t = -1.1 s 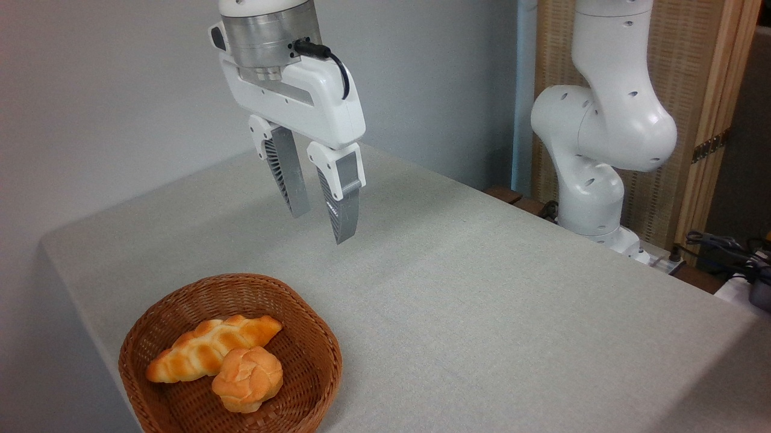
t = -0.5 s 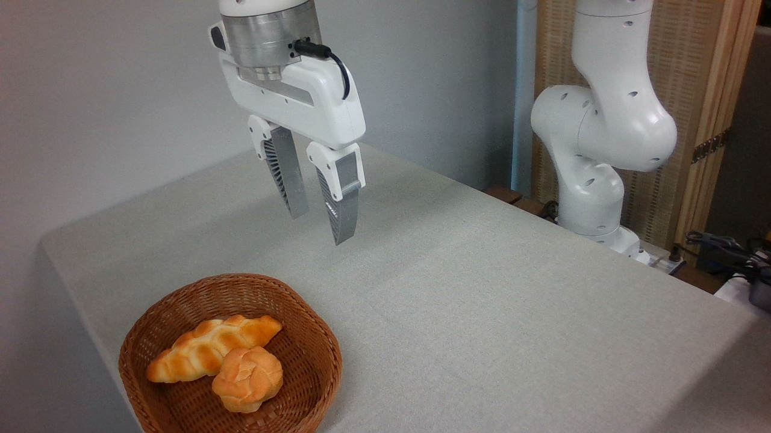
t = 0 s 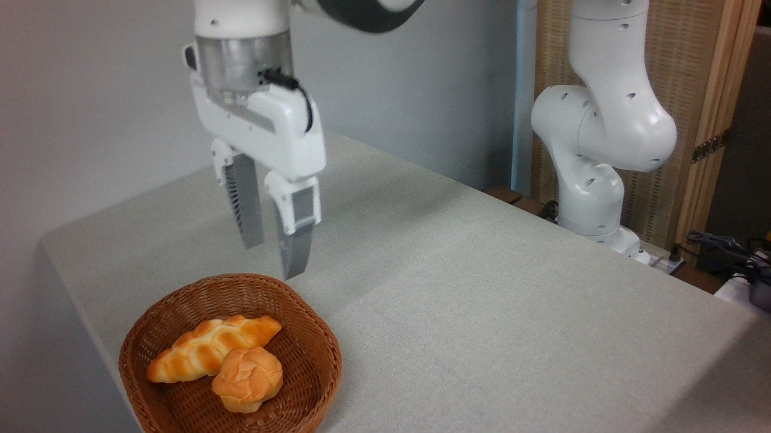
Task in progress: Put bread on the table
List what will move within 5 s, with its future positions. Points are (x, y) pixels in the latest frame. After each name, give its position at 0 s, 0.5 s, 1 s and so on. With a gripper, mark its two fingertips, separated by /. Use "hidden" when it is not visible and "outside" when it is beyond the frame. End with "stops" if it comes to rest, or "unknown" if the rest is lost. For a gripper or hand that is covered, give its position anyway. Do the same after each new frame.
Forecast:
round bread roll: (247, 379) (247, 379) (250, 378) (252, 375) (254, 373) (258, 368) (264, 352) (311, 314) (375, 296) (393, 310) (397, 311)
robot gripper: (254, 245)/(294, 277) (236, 322)/(265, 357) (243, 353)/(268, 389) (245, 355)/(267, 387) (247, 350)/(265, 375) (249, 339)/(263, 359) (256, 323)/(269, 340) (301, 286)/(313, 299) (361, 269)/(372, 279) (379, 279)/(389, 286) (380, 275)/(397, 287)

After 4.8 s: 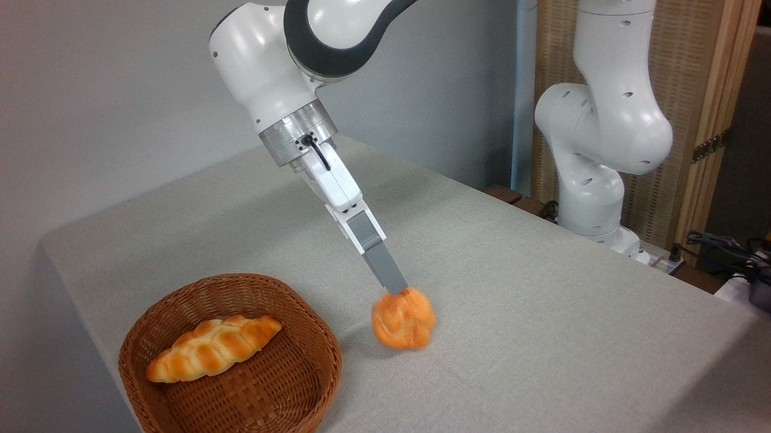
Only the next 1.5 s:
round bread roll: (404, 319) (387, 300) stops
robot gripper: (390, 285)/(400, 291) (364, 261)/(392, 280) (279, 195)/(329, 220) (286, 186)/(334, 212)

